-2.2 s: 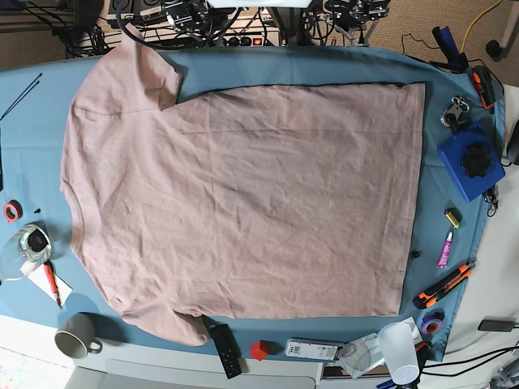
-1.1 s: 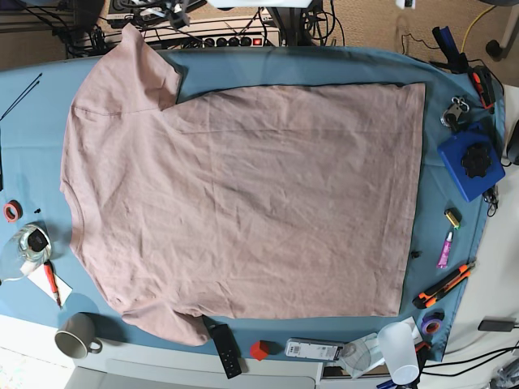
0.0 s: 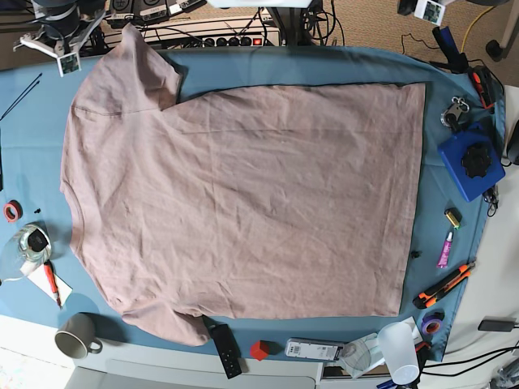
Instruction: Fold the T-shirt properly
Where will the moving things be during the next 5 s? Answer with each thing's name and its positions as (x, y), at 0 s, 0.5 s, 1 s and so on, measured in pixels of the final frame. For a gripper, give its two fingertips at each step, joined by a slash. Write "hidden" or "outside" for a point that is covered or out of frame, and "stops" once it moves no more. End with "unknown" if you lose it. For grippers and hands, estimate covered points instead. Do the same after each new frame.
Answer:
robot's left gripper: (401, 13)/(400, 13) (408, 22)/(391, 15) (409, 22)/(390, 15) (409, 22)/(390, 15) (409, 26)/(390, 19) (409, 29)/(390, 22) (409, 29)/(390, 22) (409, 31)/(390, 24) (409, 35)/(390, 28) (407, 39)/(388, 32) (409, 73)/(390, 66)
robot's right gripper: (71, 48)/(71, 48) (74, 44)/(52, 50) (101, 49)/(79, 52) (113, 50)/(96, 49) (125, 43)/(115, 40) (147, 47)/(137, 45) (127, 39)/(119, 36) (132, 51)/(123, 47) (142, 46)/(140, 45) (131, 50)/(130, 50) (97, 64)/(97, 64)

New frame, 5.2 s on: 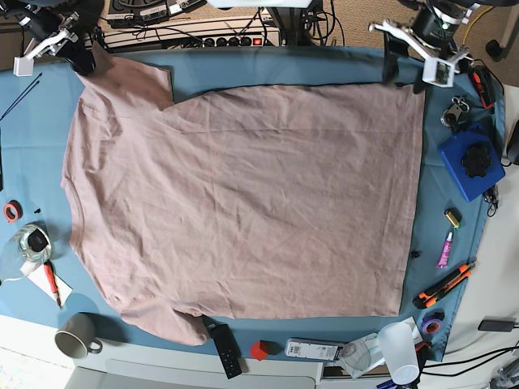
pink T-shirt: (234, 199) (234, 199) (234, 199) (233, 196) (232, 192) (242, 169) (243, 170) (243, 173) (243, 182) (243, 190) (242, 196)
robot's left gripper: (414, 92)/(388, 85) (424, 95)/(401, 99) (417, 104)/(397, 109) (392, 98)/(391, 98) (394, 89)/(393, 89) (421, 66)/(420, 66) (419, 73)/(418, 73) (425, 84)/(423, 84) (431, 99)/(430, 99) (410, 110)/(409, 110) (425, 135)/(424, 135)
robot's right gripper: (97, 64)/(97, 64) (97, 64)/(97, 64) (98, 58)/(97, 58) (98, 58)/(97, 58) (83, 67)/(83, 67) (75, 48)/(74, 48) (76, 59)/(75, 59) (70, 70)/(69, 70) (86, 102)/(85, 102) (77, 114)/(77, 114) (73, 131)/(72, 131)

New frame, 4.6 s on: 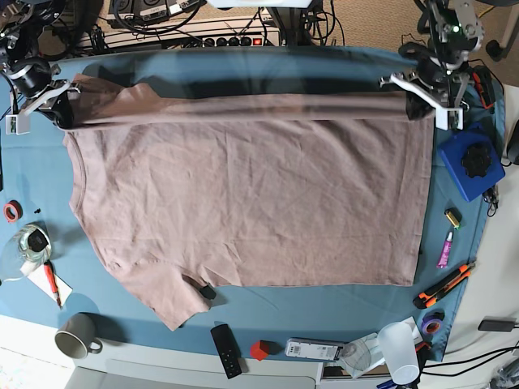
pink T-shirt: (242, 191) (243, 197) (243, 199) (242, 202) stops
robot's left gripper: (415, 119)/(413, 119) (426, 141)/(424, 141) (421, 158)/(420, 158) (420, 178)/(419, 178) (425, 189)/(424, 189) (431, 192)/(416, 191) (425, 165)/(406, 159) (428, 164)/(408, 158) (420, 162)/(400, 156) (424, 162)/(410, 158) (426, 162)/(409, 158)
robot's right gripper: (74, 117)/(74, 117) (80, 132)/(79, 132) (90, 154)/(89, 154) (92, 170)/(92, 170) (100, 188)/(100, 188) (100, 184)/(99, 184) stops

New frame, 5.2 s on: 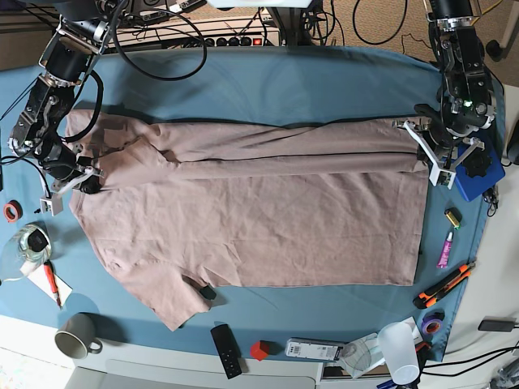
robot's left gripper: (422, 161)/(421, 161) (425, 179)/(423, 179) (426, 203)/(424, 203) (420, 216)/(419, 216) (418, 222)/(408, 220) (430, 222)/(413, 219) (426, 177)/(408, 173) (415, 124)/(396, 118) (405, 107)/(386, 101) (405, 125)/(385, 120) (414, 158)/(392, 156)
robot's right gripper: (99, 182)/(98, 182) (98, 185)/(97, 185) (83, 196)/(83, 196) (83, 196)/(83, 195) (84, 196)/(83, 195) (96, 211)/(90, 210) (39, 199)/(33, 197) (46, 157)/(36, 153) (77, 138)/(67, 133) (89, 140)/(80, 135) (90, 139)/(81, 134)

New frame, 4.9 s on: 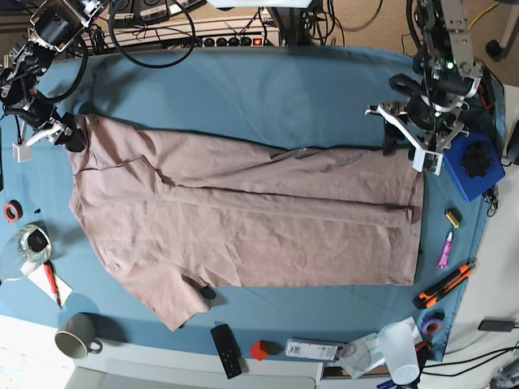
pink T-shirt: (234, 213) (234, 213) (234, 213) (232, 210) (231, 198) (231, 180) (230, 168) (229, 158) (228, 150) stops
robot's left gripper: (409, 160)/(386, 157) (418, 169)/(398, 169) (416, 165)/(403, 166) (409, 158)/(407, 158) (417, 138)/(416, 138) (422, 113)/(420, 113) (423, 96)/(421, 96) (424, 83)/(423, 83) (425, 86)/(424, 86) (443, 93)/(428, 92) (426, 137)/(410, 135)
robot's right gripper: (90, 139)/(81, 134) (90, 139)/(81, 134) (87, 135)/(84, 133) (74, 139)/(73, 138) (69, 134)/(68, 134) (64, 127)/(62, 126) (54, 101)/(52, 101) (50, 99)/(49, 99) (51, 92)/(50, 92) (34, 114)/(29, 113) (17, 162)/(12, 161)

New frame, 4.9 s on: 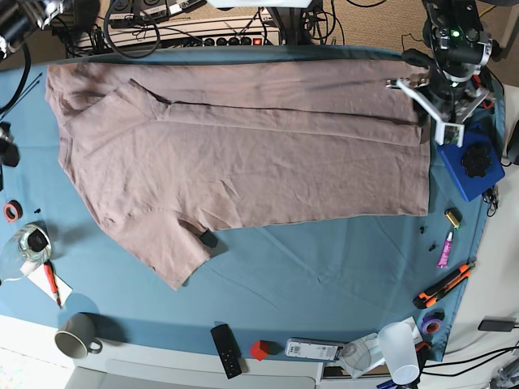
robot's left gripper: (438, 128)/(423, 127) (419, 154)/(404, 153) (417, 152)/(403, 151) (417, 152)/(403, 151) (417, 152)/(403, 151) (417, 152)/(403, 151) (417, 152)/(403, 151) (417, 151)/(403, 151) (417, 151)/(402, 150) (418, 156)/(403, 155) (420, 205)/(402, 204)
robot's right gripper: (23, 154)/(19, 153) (41, 222)/(35, 221) (107, 221)/(100, 221) (109, 205)/(108, 205) (95, 191)/(94, 191) (88, 158)/(88, 158) (81, 170)/(73, 171) (58, 219)/(50, 217) (112, 230)/(105, 229) (111, 216)/(104, 215) (119, 210)/(112, 210)

